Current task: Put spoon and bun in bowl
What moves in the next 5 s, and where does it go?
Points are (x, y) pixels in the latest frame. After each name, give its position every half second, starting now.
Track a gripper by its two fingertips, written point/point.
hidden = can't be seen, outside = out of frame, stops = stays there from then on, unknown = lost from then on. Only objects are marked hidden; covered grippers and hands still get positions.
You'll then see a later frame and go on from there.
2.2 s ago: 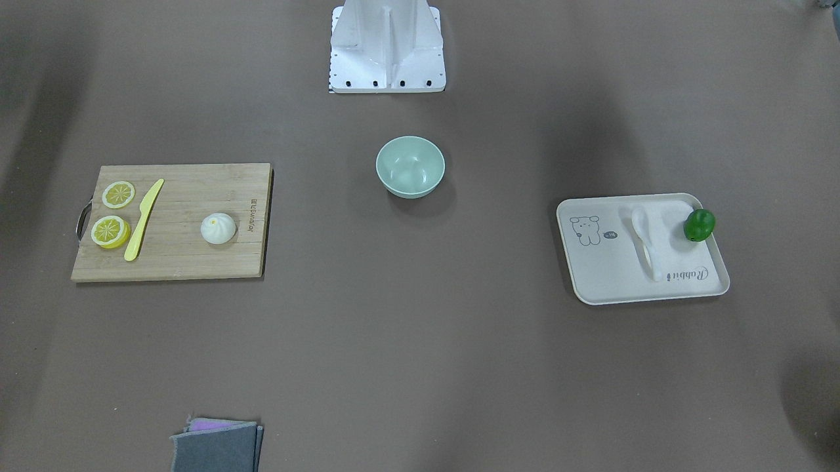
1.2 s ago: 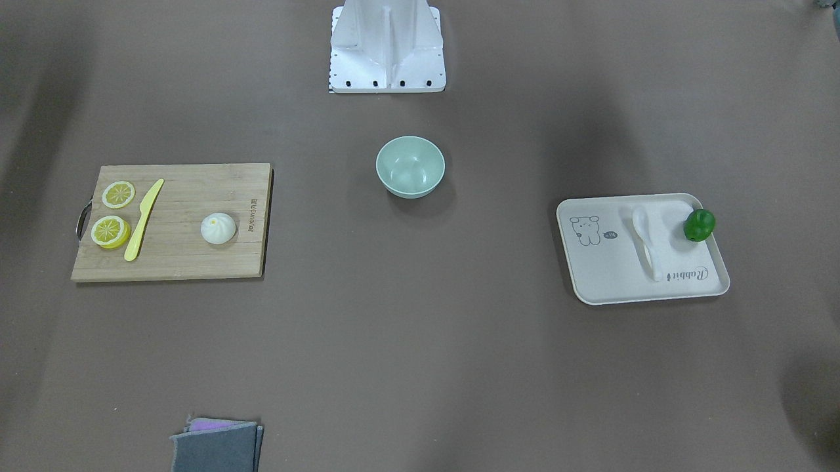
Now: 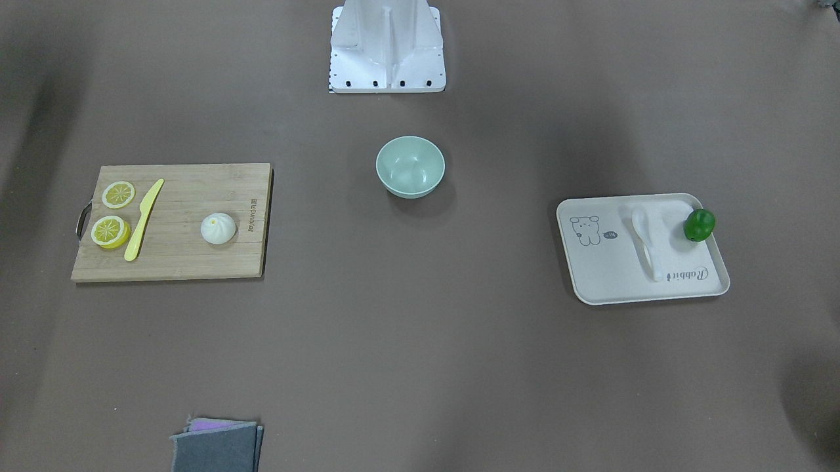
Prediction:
white spoon: (647, 241) (647, 241) (647, 241) (647, 241) (647, 241) (647, 241) (647, 241) (647, 241) (641, 239) (572, 216) (484, 189)
robot's left gripper: outside outside/(808, 189) (792, 221)/(742, 206) (717, 233)/(670, 223) (688, 253)/(646, 247) (679, 265)/(644, 260) (668, 264)/(643, 260) (662, 263)/(642, 260) (648, 261)/(641, 260) (601, 243)/(593, 241) (473, 204)/(466, 203)
robot's right gripper: outside outside outside (124, 212)/(72, 212) (160, 211)/(111, 209) (165, 211)/(116, 208) stops

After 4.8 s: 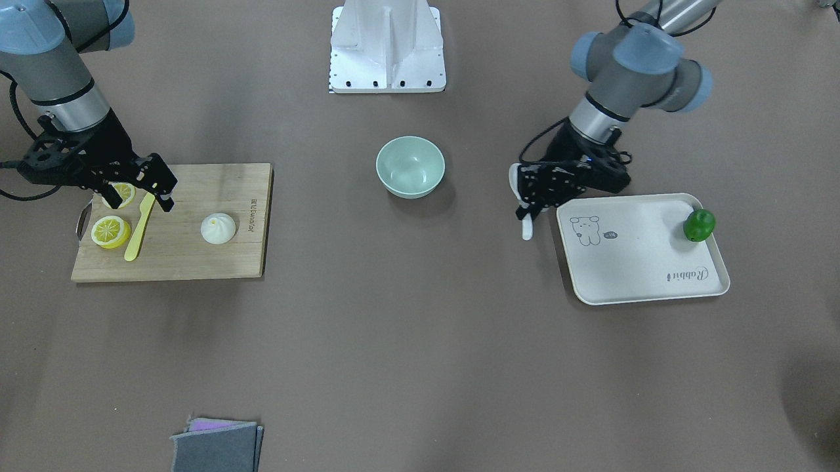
white spoon: (521, 199) (429, 173) (415, 174) (411, 181) stops
white bun: (218, 228) (218, 228) (218, 228) (218, 228) (218, 228) (218, 228) (218, 229) (225, 227) (272, 212) (319, 196) (366, 177)
robot's left gripper: (527, 219)/(520, 218) (429, 187)/(421, 186) (424, 181)/(409, 179) (462, 176)/(419, 166) (570, 204)/(525, 191) (597, 210)/(550, 196) stops
robot's right gripper: (169, 209)/(121, 206) (170, 208)/(121, 206) (170, 207)/(122, 205) (182, 207)/(133, 202) (225, 210)/(177, 202) (229, 219)/(189, 212) (231, 224)/(202, 219) (227, 226)/(213, 224) (251, 223)/(245, 222) (312, 200)/(307, 199) (375, 167)/(370, 165)

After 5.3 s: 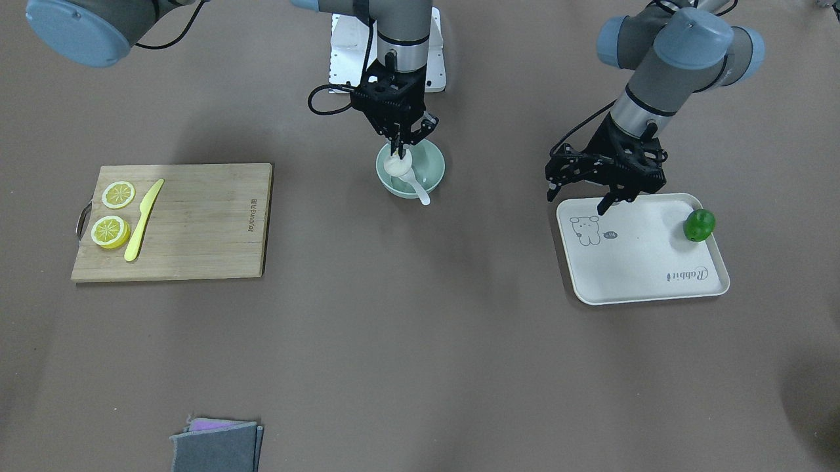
robot's left gripper: (596, 212)/(550, 199) (596, 213)/(550, 200) (604, 212)/(558, 199) (698, 218)/(645, 204) (805, 208)/(747, 197) outside/(836, 172) outside outside outside stops
robot's right gripper: (399, 157)/(394, 156) (422, 152)/(391, 144) (394, 179)/(346, 168) (257, 236)/(206, 234) (75, 231)/(17, 234) outside outside outside outside outside outside

